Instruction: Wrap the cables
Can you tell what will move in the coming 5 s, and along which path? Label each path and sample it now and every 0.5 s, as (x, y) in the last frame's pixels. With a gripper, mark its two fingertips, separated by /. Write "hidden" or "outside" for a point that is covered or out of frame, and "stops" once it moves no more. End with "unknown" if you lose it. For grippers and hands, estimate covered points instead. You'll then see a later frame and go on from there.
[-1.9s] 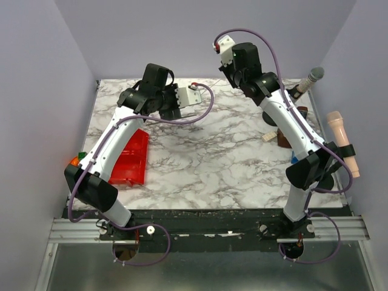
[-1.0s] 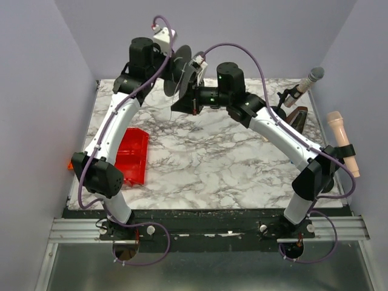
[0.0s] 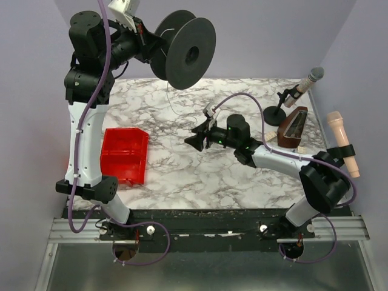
dark grey spool: (183, 50) (182, 47) (181, 46) (181, 45) (177, 74) (168, 129) (177, 112) (179, 75) (184, 52) (185, 60) (188, 61)
thin white cable: (169, 96) (164, 98) (164, 100) (164, 100) (176, 68) (192, 106) (189, 101) (174, 117) (181, 93) (180, 71) (178, 81)
robot's left gripper: (164, 38)/(164, 38) (161, 35)/(161, 35) (160, 34)/(160, 34) (160, 33)/(160, 33) (161, 61)/(161, 61) (164, 121)/(164, 121) (173, 102)/(173, 102) (171, 64)/(171, 64) (166, 41)/(166, 41) (167, 48)/(167, 48) (171, 52)/(171, 52)
robot's right gripper: (185, 140)/(192, 130) (186, 148)/(198, 137) (171, 157)/(180, 143) (164, 150)/(168, 144) (221, 117)/(221, 117) (222, 79)/(222, 79) (198, 88)/(198, 88) (173, 110)/(173, 110) (172, 122)/(172, 122) (184, 113)/(184, 113) (178, 116)/(180, 115)

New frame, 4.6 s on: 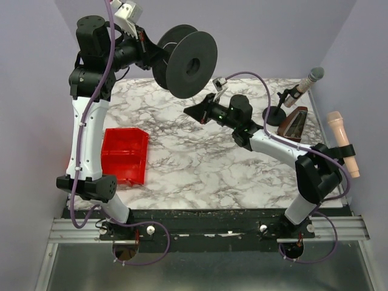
dark grey spool: (185, 62) (188, 60) (192, 59) (194, 58) (194, 57) (194, 57) (194, 57) (195, 57) (190, 72) (176, 107) (174, 108)
thin white cable: (179, 71) (178, 84) (177, 97) (176, 106) (176, 100) (178, 101) (176, 106) (177, 104) (180, 105) (187, 109) (188, 101)
robot's left gripper: (167, 50)/(167, 50) (170, 51)/(170, 51) (171, 46)/(171, 46) (172, 45)/(172, 45) (172, 45)/(172, 45) (172, 44)/(172, 44) (172, 44)/(172, 44) (173, 45)/(173, 45) (171, 53)/(171, 53) (171, 113)/(171, 113) (171, 98)/(171, 98)
robot's right gripper: (184, 110)/(185, 110) (178, 116)/(180, 114) (177, 124)/(180, 121) (180, 135)/(185, 130) (179, 133)/(187, 128) (183, 150)/(191, 138) (173, 164)/(177, 146) (171, 154)/(177, 140) (192, 139)/(192, 139) (216, 96)/(216, 96) (191, 98)/(191, 98)

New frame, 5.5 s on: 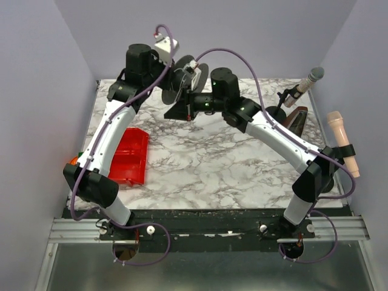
dark grey spool: (185, 80) (183, 72) (189, 71) (192, 83) (193, 117) (196, 131) (192, 121) (193, 131) (191, 128) (187, 118) (190, 116)
thin white cable: (180, 87) (176, 86) (187, 88) (189, 92) (191, 117) (190, 128) (193, 123) (197, 129) hidden hidden hidden
robot's left gripper: (174, 74)/(174, 74) (166, 61)/(166, 61) (170, 59)/(170, 59) (174, 71)/(174, 71) (178, 108)/(178, 108) (178, 126)/(178, 126) (176, 116)/(176, 116) (180, 125)/(180, 125) (180, 118)/(180, 118) (178, 121)/(178, 121) (183, 123)/(183, 123)
robot's right gripper: (164, 117)/(164, 117) (172, 121)/(172, 121) (189, 116)/(189, 116) (215, 114)/(215, 114) (220, 122)/(220, 122) (223, 136)/(223, 136) (216, 130)/(216, 130) (216, 131)/(216, 131) (209, 124)/(209, 124) (200, 124)/(200, 124) (196, 127)/(196, 127)

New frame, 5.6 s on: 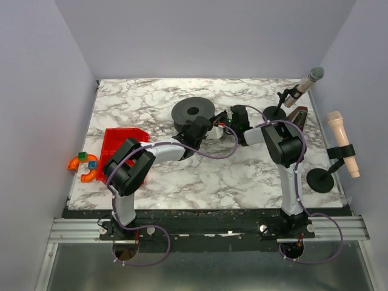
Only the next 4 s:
dark grey spool: (193, 114) (196, 111) (199, 110) (201, 108) stops
robot's left gripper: (188, 124)/(188, 124) (193, 122)/(193, 122) (196, 121)/(196, 121) (198, 120)/(198, 120) (202, 120)/(204, 125) (202, 118)/(208, 136) (205, 112)/(213, 131) (164, 92)/(184, 104) (125, 127)/(146, 128)
robot's right gripper: (200, 124)/(200, 124) (204, 120)/(205, 122) (210, 120)/(212, 126) (223, 126)/(226, 132) (229, 129)/(233, 135) (231, 130)/(236, 135) (230, 119)/(236, 123) (237, 110)/(246, 108) (243, 131)/(257, 125)

